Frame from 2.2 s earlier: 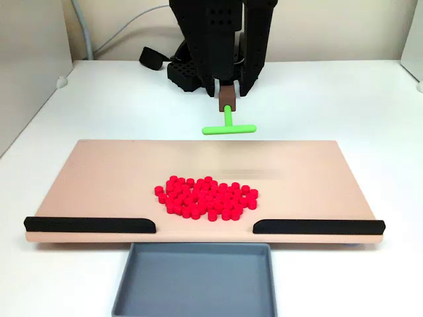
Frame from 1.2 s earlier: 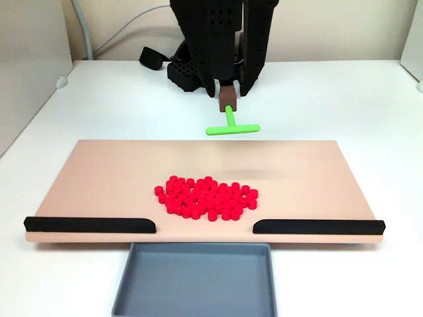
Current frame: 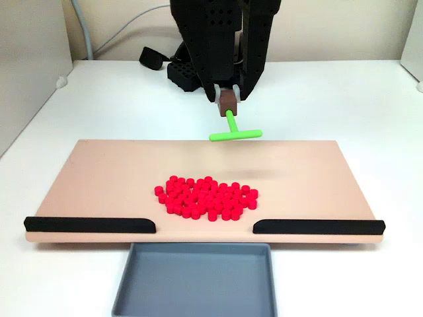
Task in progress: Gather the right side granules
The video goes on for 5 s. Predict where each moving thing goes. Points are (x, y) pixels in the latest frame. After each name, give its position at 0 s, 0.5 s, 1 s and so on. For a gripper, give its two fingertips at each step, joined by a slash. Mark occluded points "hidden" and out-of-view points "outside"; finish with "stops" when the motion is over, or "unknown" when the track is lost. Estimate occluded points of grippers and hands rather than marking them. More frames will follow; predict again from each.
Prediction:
green T-shaped pusher with brown handle: (232, 118) (206, 121) (175, 127) (137, 140) (111, 152) (108, 164) (116, 172) (120, 178) (123, 180) (125, 182) (129, 183)
gripper: (216, 99)/(226, 99) (193, 106)/(202, 103) (131, 105)/(138, 102) (88, 125)/(94, 121) (75, 146)/(82, 141) (72, 156)/(78, 151) (89, 167)/(95, 161) (88, 173)/(94, 167) (91, 176)/(97, 170) (95, 178)/(100, 172) (98, 181)/(103, 175)

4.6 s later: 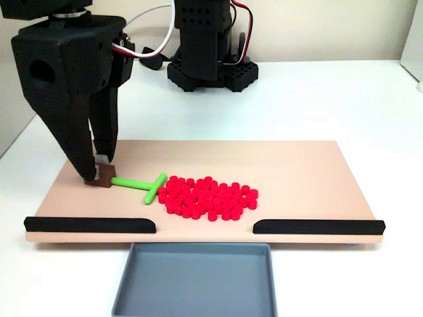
green T-shaped pusher with brown handle: (126, 182) (130, 184) (135, 184) (139, 185) (137, 182) (132, 177) (136, 141) (188, 125) (216, 123) (225, 123) (227, 120)
gripper: (95, 179)/(100, 173) (99, 180)/(104, 174) (105, 181)/(110, 176) (110, 183)/(115, 176) (115, 184)/(120, 177) (110, 178)/(115, 171) (93, 134)/(100, 130) (168, 108)/(178, 106) (203, 105)/(213, 105) (219, 112)/(229, 112) (219, 103)/(229, 103)

